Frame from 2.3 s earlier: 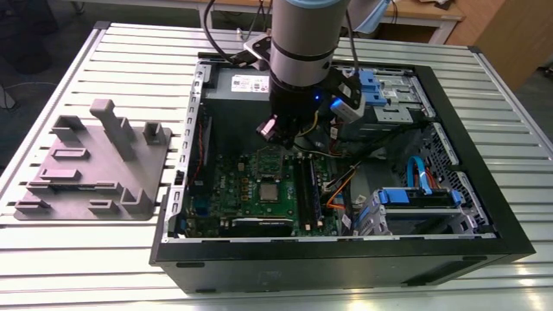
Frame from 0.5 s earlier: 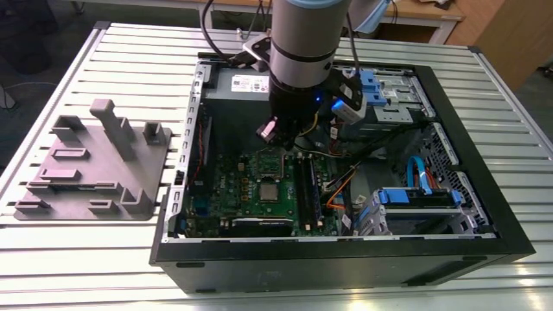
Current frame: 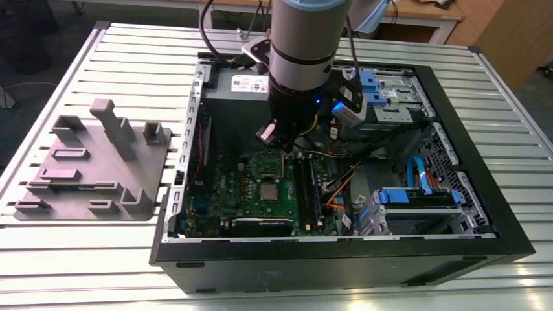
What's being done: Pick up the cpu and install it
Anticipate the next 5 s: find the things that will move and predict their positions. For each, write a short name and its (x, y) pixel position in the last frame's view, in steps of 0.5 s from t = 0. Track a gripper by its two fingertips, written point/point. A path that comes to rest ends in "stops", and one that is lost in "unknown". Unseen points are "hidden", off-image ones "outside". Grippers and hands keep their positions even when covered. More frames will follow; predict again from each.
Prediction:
metal CPU socket retention bracket: (270, 165) (270, 166) (269, 168) (269, 170) (269, 175) (269, 180) (269, 186) (269, 191) stops
gripper: (288, 151)/(288, 151) (288, 154)/(288, 154) (288, 157)/(288, 157) (288, 161)/(288, 161) (288, 164)/(288, 164) (288, 165)/(288, 165) (288, 165)/(288, 165) (288, 165)/(288, 165) (285, 165)/(285, 165) (284, 168)/(284, 168) (283, 170)/(282, 170)

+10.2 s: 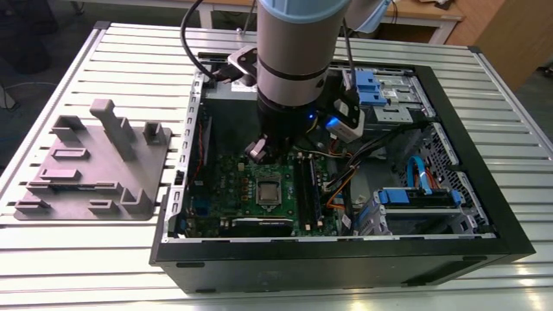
gripper: (282, 164)/(281, 164) (282, 163)/(282, 163) (282, 160)/(281, 160) (282, 158)/(282, 158) (284, 157)/(284, 157) (290, 156)/(290, 156) (292, 152)/(292, 152) (292, 148)/(292, 149) stops

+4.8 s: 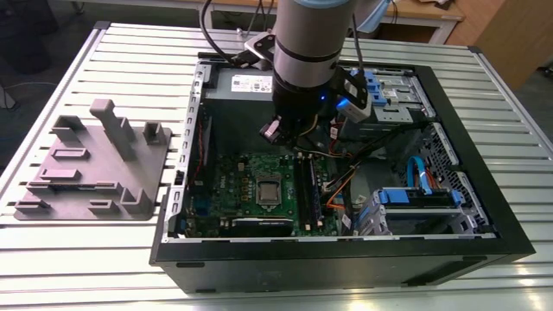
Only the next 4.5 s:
gripper: (291, 147)/(291, 147) (291, 147)/(290, 147) (290, 148)/(290, 148) (289, 149)/(289, 149) (288, 150)/(288, 150) (288, 153)/(288, 153) (288, 157)/(288, 157) (289, 161)/(288, 161) stops

